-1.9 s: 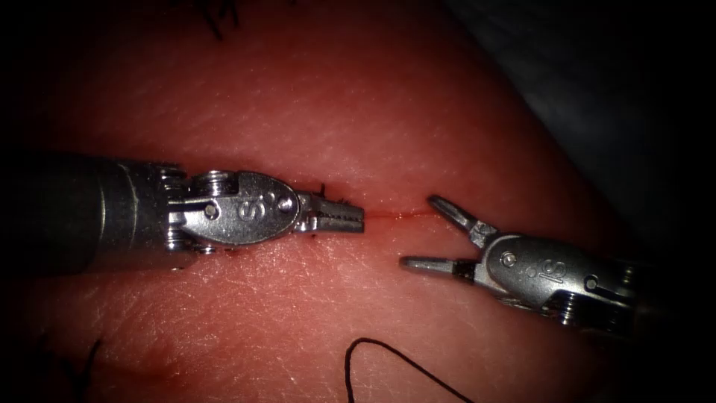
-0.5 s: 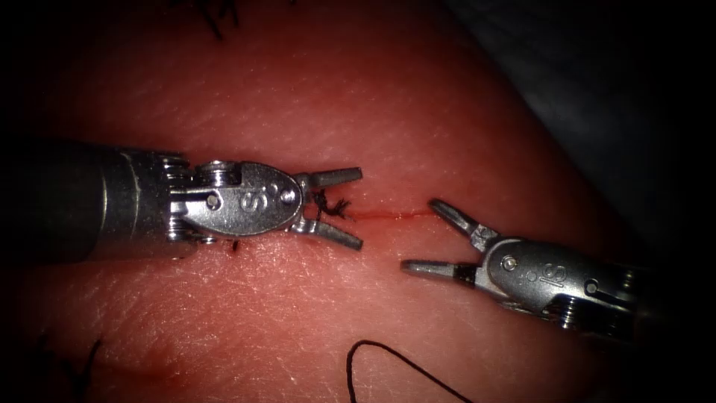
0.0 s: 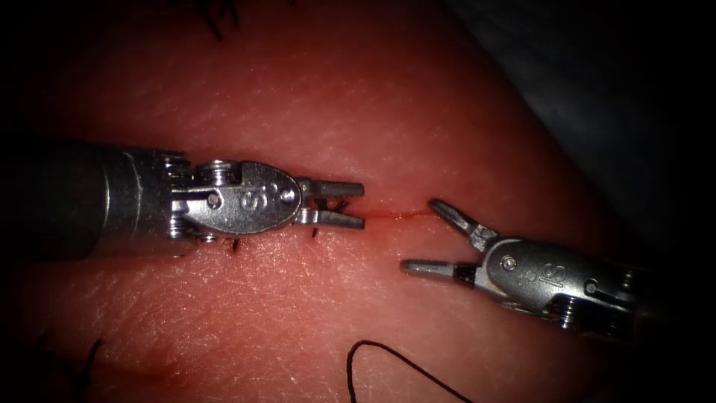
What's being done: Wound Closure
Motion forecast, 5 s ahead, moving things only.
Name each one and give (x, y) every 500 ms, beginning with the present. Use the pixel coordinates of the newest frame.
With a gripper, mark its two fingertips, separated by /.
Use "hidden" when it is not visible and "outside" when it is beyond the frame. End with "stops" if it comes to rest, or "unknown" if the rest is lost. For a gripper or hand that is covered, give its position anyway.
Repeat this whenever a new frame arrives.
black suture tail piece: (338, 208) (339, 213) hidden hidden (321, 233) (325, 229) (328, 227) (328, 227) (328, 227) (328, 227) hidden
left gripper: (364, 189)/(364, 224) (366, 190)/(365, 243) (365, 212)/(365, 225) (346, 222)/(345, 235) (326, 233)/(325, 246) (311, 241)/(309, 254) (325, 202)/(316, 276) (343, 191)/(335, 266) (352, 205)/(346, 252) (354, 211)/(349, 251) (351, 229)/(350, 241)
right gripper: (431, 203)/(402, 265) (430, 204)/(401, 268) (422, 205)/(393, 268) (393, 203)/(371, 269) (364, 201)/(350, 270) (346, 199)/(338, 270) (359, 200)/(352, 272) (374, 206)/(368, 278) (376, 210)/(371, 283) stops

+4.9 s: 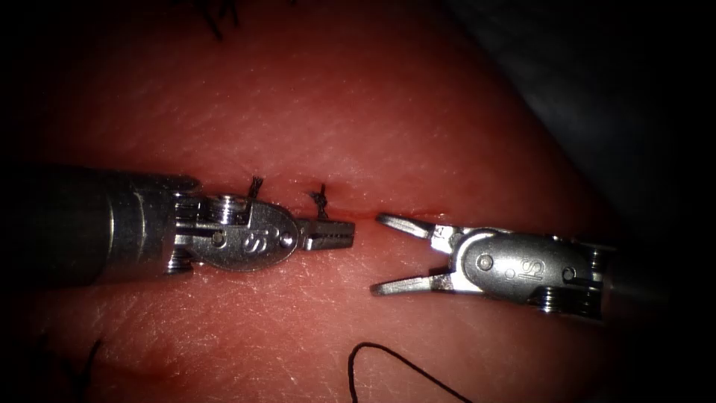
left gripper: (355, 228)/(354, 241) (336, 231)/(335, 243) (342, 238)/(339, 251) (341, 228)/(339, 241) (340, 218)/(339, 232) (333, 205)/(332, 218) (329, 197)/(327, 210) (326, 197)/(324, 210) (324, 200)/(323, 214) (309, 219)/(307, 233) (304, 242)/(301, 255)
right gripper: (377, 217)/(371, 290) (374, 206)/(368, 276) (333, 190)/(328, 262) (310, 185)/(304, 256) (288, 179)/(280, 250) (281, 168)/(271, 238) (258, 160)/(246, 232) (247, 168)/(233, 238) (238, 200)/(236, 213) (268, 171)/(257, 221) (300, 158)/(284, 231)

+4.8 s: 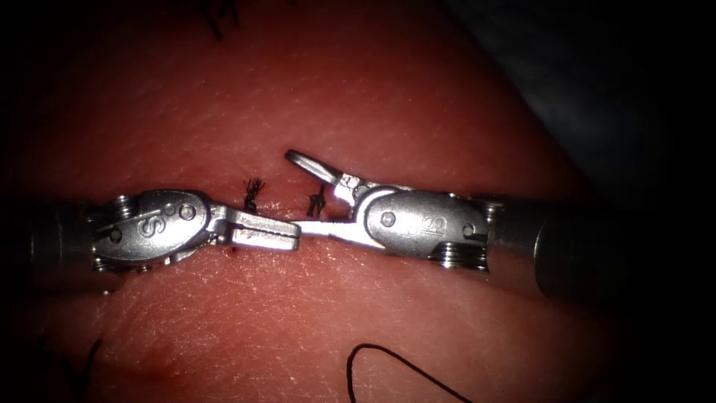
black suture tail piece: hidden hidden (305, 274) (327, 292) (334, 302) (318, 301) (312, 299) (319, 294) (326, 290) stops
left gripper: (300, 231)/(298, 244) (310, 258)/(307, 271) (325, 282)/(322, 296) (348, 297)/(341, 330) (351, 297)/(336, 372) (323, 290)/(306, 391) (290, 282)/(272, 402) (250, 272)/(231, 402) (217, 256)/(196, 395) (211, 216)/(189, 357) (207, 190)/(188, 335)
right gripper: (286, 153)/(270, 226) (320, 166)/(305, 239) (361, 182)/(347, 255) (401, 199)/(386, 271) (411, 207)/(395, 278) (405, 208)/(387, 279) (397, 208)/(379, 279) (389, 204)/(370, 276) (383, 193)/(363, 266) (385, 160)/(365, 234) (385, 141)/(365, 215)

